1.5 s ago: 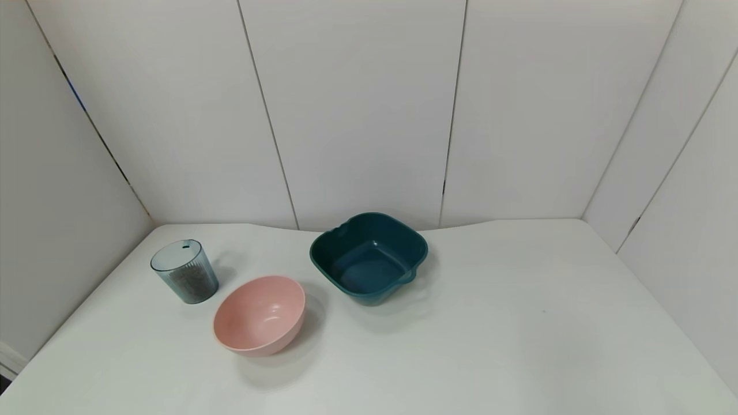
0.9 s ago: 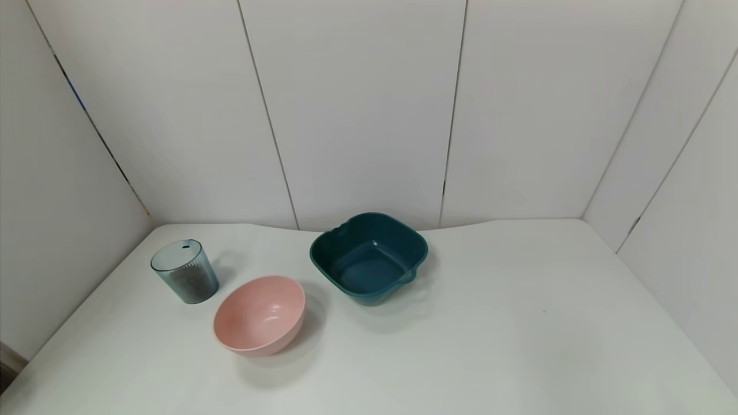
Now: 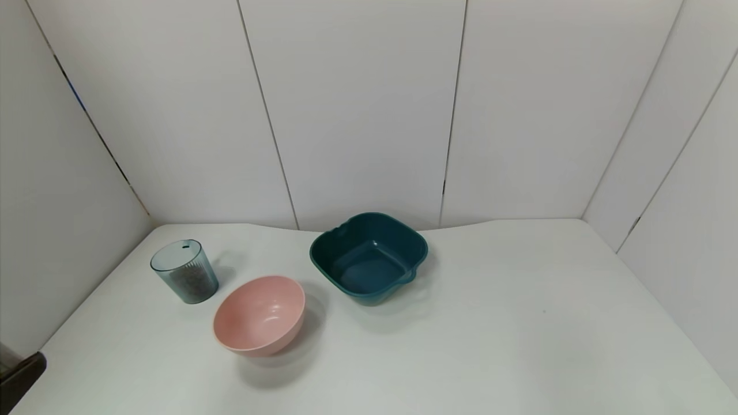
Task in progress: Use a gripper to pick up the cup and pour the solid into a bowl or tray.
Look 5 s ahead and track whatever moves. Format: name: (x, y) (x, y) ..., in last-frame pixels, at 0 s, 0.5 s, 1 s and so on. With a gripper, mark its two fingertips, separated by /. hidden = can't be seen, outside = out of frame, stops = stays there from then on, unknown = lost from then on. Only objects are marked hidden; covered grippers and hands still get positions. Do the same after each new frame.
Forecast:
robot's left gripper: outside/(27, 356) outside/(81, 310) (29, 328)/(114, 312) (67, 325)/(141, 313) (114, 307)/(174, 306) (130, 304)/(186, 305) (149, 299)/(199, 302) (163, 285)/(210, 288) (167, 271)/(214, 272) (172, 268)/(217, 269) (178, 267)/(213, 268)

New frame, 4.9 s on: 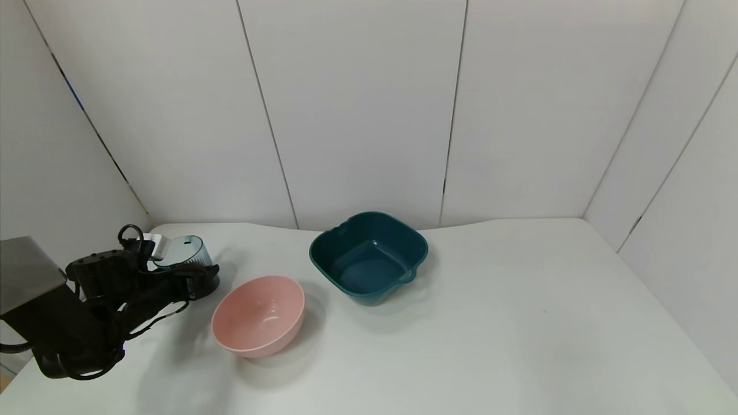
translucent blue ribbed cup: (187, 267) (183, 263) (180, 258) (176, 250) (178, 236) (187, 240) (192, 244) (197, 248) (200, 252) (202, 256) (205, 260)
dark coffee beans: (194, 279) (190, 275) (187, 271) (183, 263) (179, 246) (185, 249) (190, 253) (194, 257) hidden hidden hidden
robot's left gripper: (177, 267)/(214, 267) (178, 267)/(213, 268) (173, 262)/(208, 263) (167, 248)/(205, 252) (167, 231)/(207, 246) (171, 236)/(209, 256) (170, 237)/(205, 263) (175, 237)/(205, 269) (185, 238)/(209, 274) (182, 241)/(201, 279) (183, 241)/(199, 280)

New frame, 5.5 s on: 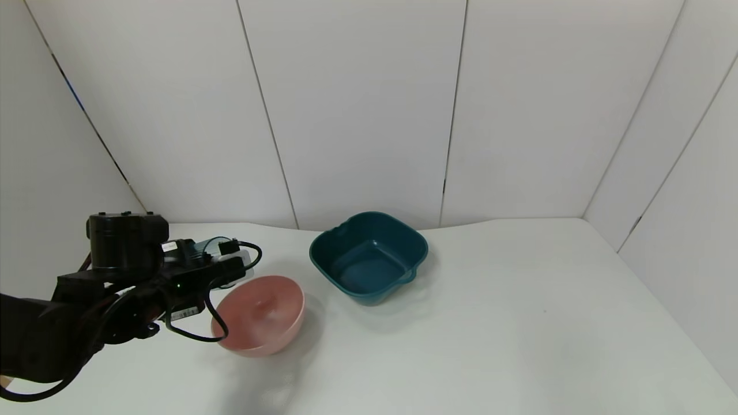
translucent blue ribbed cup: (209, 264) (213, 270) (217, 275) (221, 280) (222, 282) (221, 284) stops
dark coffee beans: hidden hidden hidden (230, 292) (246, 305) (262, 319) (268, 325) stops
robot's left gripper: (187, 245)/(200, 285) (192, 251)/(203, 291) (195, 254)/(203, 295) (199, 258)/(203, 300) (198, 261)/(199, 304) (200, 261)/(199, 305) (200, 263)/(198, 307) (201, 262)/(198, 306) (200, 264)/(196, 308) (199, 263)/(196, 307) (192, 263)/(189, 308)

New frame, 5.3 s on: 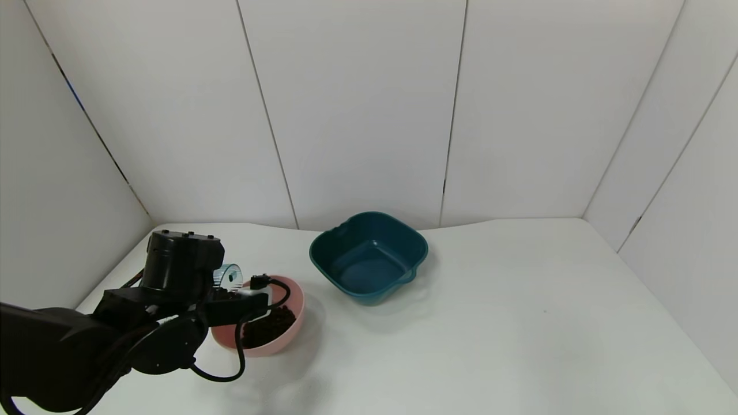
translucent blue ribbed cup: (214, 288) (211, 288) (207, 287) (202, 287) (180, 286) (159, 284) (135, 282) (106, 277) (86, 271) (87, 265) (99, 264)
robot's left gripper: (188, 263)/(186, 308) (187, 263)/(188, 308) (185, 269)/(197, 312) (179, 274)/(204, 312) (169, 279)/(204, 311) (131, 273)/(179, 296) (109, 277)/(163, 287) (80, 278)/(135, 280) (72, 275)/(124, 269) (72, 268)/(120, 259) (90, 269)/(134, 260)

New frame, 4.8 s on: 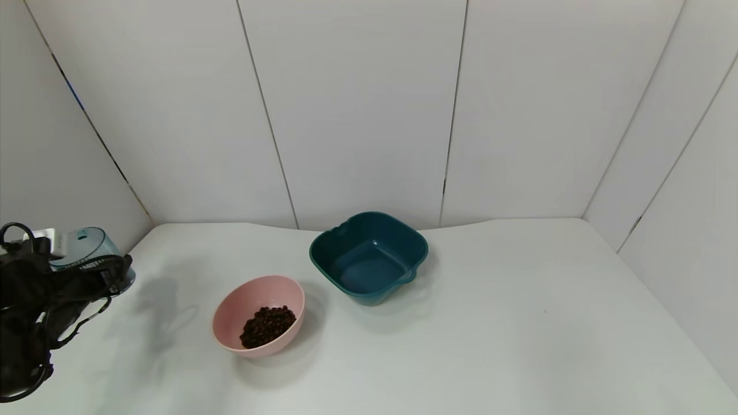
translucent blue ribbed cup: (93, 264) (108, 265) (122, 266) (134, 268) stops
robot's left gripper: (80, 268)/(125, 259) (106, 266)/(148, 258) (118, 269)/(159, 261) (118, 272)/(163, 263) (116, 274)/(166, 264) (109, 279)/(163, 268) (82, 268)/(146, 259) (53, 248)/(131, 241) (17, 267)/(106, 263) outside/(67, 291) outside/(43, 351)

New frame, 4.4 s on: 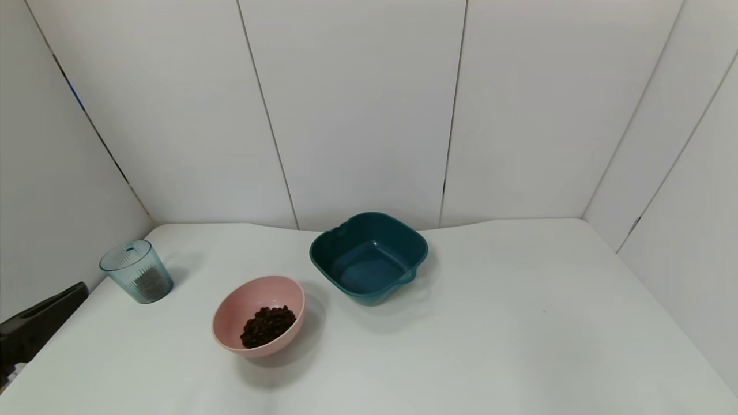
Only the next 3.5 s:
robot's left gripper: outside/(75, 287) outside/(45, 335) outside outside outside outside outside outside

